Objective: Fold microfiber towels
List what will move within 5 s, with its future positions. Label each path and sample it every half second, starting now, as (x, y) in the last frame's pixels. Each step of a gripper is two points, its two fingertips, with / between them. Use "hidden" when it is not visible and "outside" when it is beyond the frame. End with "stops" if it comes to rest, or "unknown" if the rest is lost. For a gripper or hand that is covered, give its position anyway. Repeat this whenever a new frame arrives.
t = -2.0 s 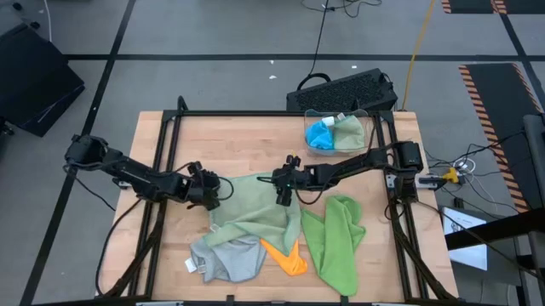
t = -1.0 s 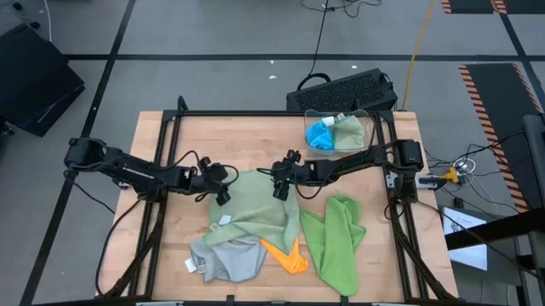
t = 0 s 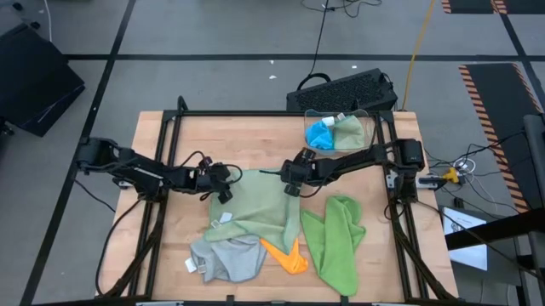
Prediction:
robot's left gripper: (222, 174)/(227, 183) (224, 176)/(228, 185) (219, 171)/(224, 181) (216, 175)/(221, 184) (215, 173)/(221, 182) (227, 174)/(232, 184) (240, 182)/(245, 191) (263, 194)/(267, 205) (282, 225)/(283, 239) (284, 237)/(280, 249) (290, 241)/(286, 247)
robot's right gripper: (290, 172)/(293, 164) (291, 175)/(295, 168) (280, 168)/(288, 157) (284, 174)/(285, 164) (286, 173)/(285, 163) (287, 173)/(285, 163) (291, 175)/(287, 166) (297, 173)/(296, 172) (303, 184)/(301, 180) (307, 200)/(307, 194) (307, 207)/(308, 201)

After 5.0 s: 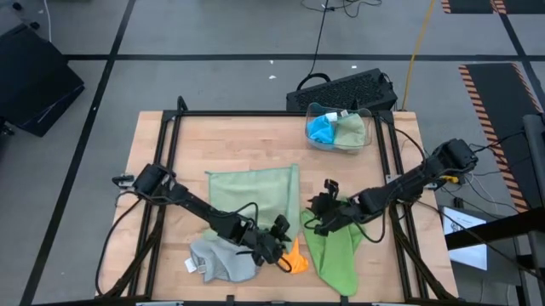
robot's left gripper: (290, 241)/(286, 247) (278, 244)/(278, 245) (263, 229)/(263, 229) (268, 222)/(268, 223) (278, 210)/(278, 210) (284, 210)/(283, 211) (280, 208)/(279, 216) (215, 215)/(221, 232) (204, 225)/(213, 236) (234, 216)/(239, 229) (259, 215)/(260, 229)
robot's right gripper: (307, 207)/(308, 201) (296, 199)/(298, 192) (286, 191)/(287, 180) (277, 208)/(278, 195) (274, 222)/(278, 207) (271, 217)/(276, 206) (274, 214)/(275, 212) (281, 220)/(281, 219) (288, 237)/(288, 236) (296, 244)/(295, 241) (323, 244)/(319, 230)

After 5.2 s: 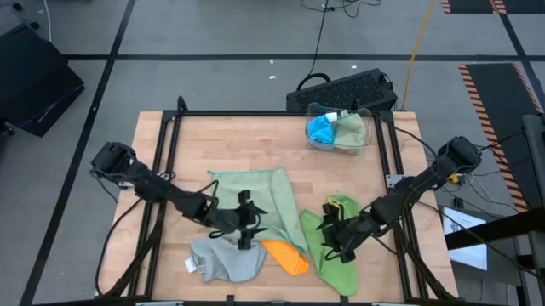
robot's left gripper: (267, 213)/(268, 228) (277, 220)/(276, 234) (280, 229)/(280, 230) (276, 216)/(276, 216) (272, 208)/(272, 209) (273, 204)/(273, 205) (275, 202)/(275, 203) (275, 200)/(275, 200) (267, 200)/(267, 201) (267, 199)/(267, 200) (269, 196)/(269, 197)
robot's right gripper: (321, 244)/(317, 230) (317, 245)/(313, 232) (310, 250)/(305, 236) (298, 245)/(292, 230) (279, 238)/(275, 228) (274, 239)/(270, 230) (270, 233)/(267, 224) (261, 233)/(260, 229) (271, 220)/(271, 220) (289, 229)/(288, 227) (280, 236)/(277, 227)

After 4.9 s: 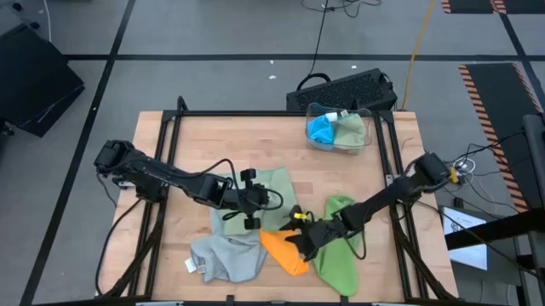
pale green microfiber towel: (257, 201) (257, 200) (256, 199) (257, 200) (273, 205) (278, 202) (277, 202) (276, 202) (276, 200) (275, 200) (272, 207)
robot's left gripper: (269, 197)/(269, 198) (269, 196)/(269, 196) (268, 196)/(268, 196) (264, 210)/(264, 217) (242, 214)/(244, 230) (261, 213)/(260, 224) (266, 212)/(264, 222) (269, 222)/(267, 229) (261, 205)/(261, 205) (260, 225)/(260, 225) (259, 236)/(259, 251)
robot's right gripper: (284, 238)/(280, 229) (266, 232)/(264, 224) (262, 219)/(262, 218) (272, 227)/(272, 227) (316, 225)/(316, 225) (326, 200)/(326, 200) (324, 193)/(324, 193) (323, 196)/(323, 196) (321, 193)/(321, 193) (318, 188)/(318, 188) (316, 185)/(316, 185)

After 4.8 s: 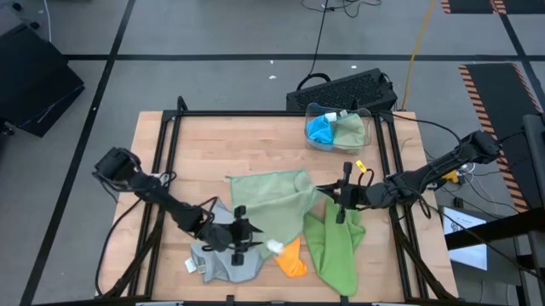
pale green microfiber towel: (272, 207) (271, 207) (271, 207) (271, 206) (271, 195) (269, 165) (265, 179) (261, 193) (265, 206) (266, 209) (267, 212)
robot's left gripper: (263, 232)/(263, 243) (261, 251)/(260, 266) (268, 248)/(268, 261) (267, 246)/(267, 252) (258, 215)/(258, 215) (220, 123)/(220, 123) (208, 141)/(208, 142) (222, 208)/(222, 208) (232, 242)/(231, 243) (237, 248)/(234, 257) (230, 187)/(237, 200)
robot's right gripper: (316, 187)/(316, 187) (315, 181)/(315, 181) (315, 181)/(315, 181) (315, 182)/(315, 182) (311, 172)/(311, 172) (306, 122)/(306, 122) (301, 129)/(301, 129) (305, 192)/(305, 192) (309, 214)/(309, 214) (310, 214)/(311, 206) (305, 182)/(308, 174)

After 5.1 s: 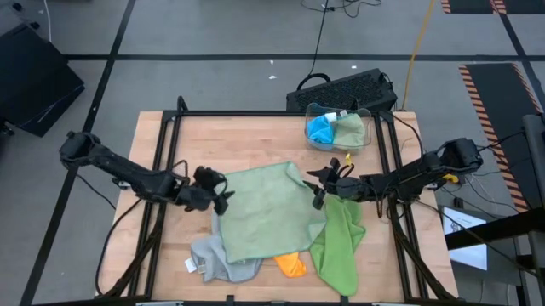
pale green microfiber towel: (267, 212) (267, 212) (267, 212) (268, 212) (270, 212) (271, 211) (272, 211) (272, 210) (272, 209) (273, 207) (272, 200)
robot's left gripper: (227, 181)/(235, 192) (217, 178)/(228, 182) (207, 178)/(220, 176) (212, 180)/(218, 179) (226, 171)/(226, 171) (232, 168)/(232, 168) (237, 166)/(237, 166) (238, 167)/(238, 167) (238, 168)/(238, 168) (233, 169)/(233, 169) (228, 153)/(228, 153)
robot's right gripper: (302, 180)/(306, 173) (286, 177)/(290, 169) (289, 175)/(291, 168) (298, 160)/(302, 153) (291, 180)/(292, 176) (295, 174)/(295, 174) (309, 168)/(309, 168) (305, 172)/(305, 172) (302, 172)/(302, 172) (303, 167)/(303, 167) (304, 192)/(304, 192)

